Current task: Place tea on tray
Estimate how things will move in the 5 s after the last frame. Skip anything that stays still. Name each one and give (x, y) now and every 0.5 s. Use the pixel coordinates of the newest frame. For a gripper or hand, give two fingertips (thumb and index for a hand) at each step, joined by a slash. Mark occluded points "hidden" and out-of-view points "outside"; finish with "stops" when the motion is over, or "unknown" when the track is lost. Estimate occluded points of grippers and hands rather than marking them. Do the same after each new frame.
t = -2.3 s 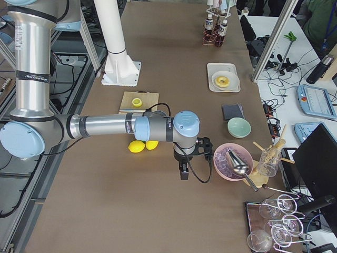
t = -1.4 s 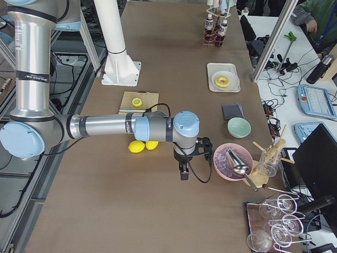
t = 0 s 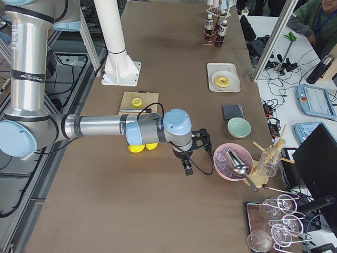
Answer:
dark tea bottle with white cap: (209, 28) (209, 28) (209, 28) (209, 28) (209, 28) (209, 28) (209, 28) (209, 27) (209, 25) (208, 23) (206, 19)
robot's left gripper: outside outside/(199, 1) (207, 4)/(204, 9) (208, 8)/(208, 12) (209, 12)/(208, 17) (211, 12)/(210, 18) (211, 14)/(211, 19) (212, 16)/(212, 18) (212, 15)/(212, 17) (215, 6)/(215, 8) outside
robot's right gripper: (184, 153)/(189, 171) (194, 137)/(201, 153) (197, 126)/(205, 140) (197, 123)/(205, 137) (197, 123)/(205, 138) (197, 123)/(205, 137) (197, 123)/(205, 137) (198, 121)/(206, 135) stops

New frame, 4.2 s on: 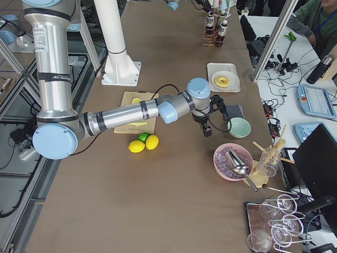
dark tea bottle with white cap: (209, 25) (207, 21) (205, 18) (200, 22) (190, 46) (186, 55) (183, 63) stops
robot's left gripper: (213, 12)/(213, 14) (216, 0)/(216, 2) outside (207, 8)/(206, 10) (196, 34)/(194, 37) (189, 49)/(187, 51) (189, 52)/(187, 54) (190, 52)/(187, 54) (190, 52)/(187, 54) (191, 43)/(185, 48) (198, 29)/(193, 33)
robot's right gripper: (198, 121)/(206, 135) (198, 121)/(206, 135) (198, 119)/(206, 133) (200, 115)/(209, 128) (203, 108)/(213, 120) (203, 106)/(213, 119) (203, 106)/(213, 119) (203, 106)/(212, 118) (203, 106)/(213, 118) (204, 102)/(214, 115) (206, 80)/(216, 91)

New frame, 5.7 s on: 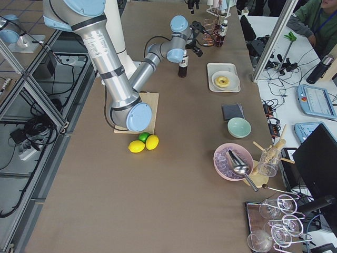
dark tea bottle with white cap: (183, 64) (183, 64) (183, 64) (183, 64) (183, 64) (188, 62) (198, 55) (209, 51) (219, 53) (222, 56) (223, 58)
robot's left gripper: (198, 10)/(193, 14) (192, 2)/(188, 6) (192, 0)/(187, 4) outside/(187, 4) outside/(187, 4) outside/(187, 4) outside/(186, 3) outside outside stops
robot's right gripper: (190, 48)/(200, 56) (181, 44)/(190, 51) (177, 48)/(186, 54) (180, 49)/(188, 55) (182, 50)/(188, 54) (187, 48)/(190, 50) (197, 39)/(200, 41) (211, 38)/(214, 40) (222, 39)/(225, 41) (225, 43)/(228, 45) (225, 46)/(228, 48)

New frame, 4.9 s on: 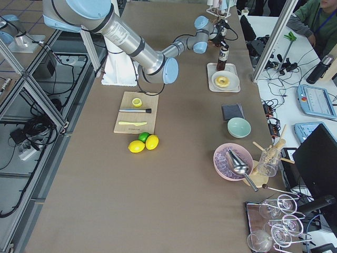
human hand on the left: (315, 41)/(314, 45) (315, 41)/(314, 45) (315, 41)/(314, 45) (315, 41)/(314, 45) (315, 41)/(314, 46) (315, 42)/(314, 46) (319, 37)/(318, 42) (310, 36)/(307, 40) (298, 36)/(293, 39) stops
robot's right gripper: (225, 45)/(228, 48) (225, 44)/(228, 48) (226, 39)/(233, 47) (230, 59)/(236, 68) (219, 92)/(222, 105) (198, 142)/(204, 155) (176, 171)/(178, 188) (172, 172)/(170, 191) stops

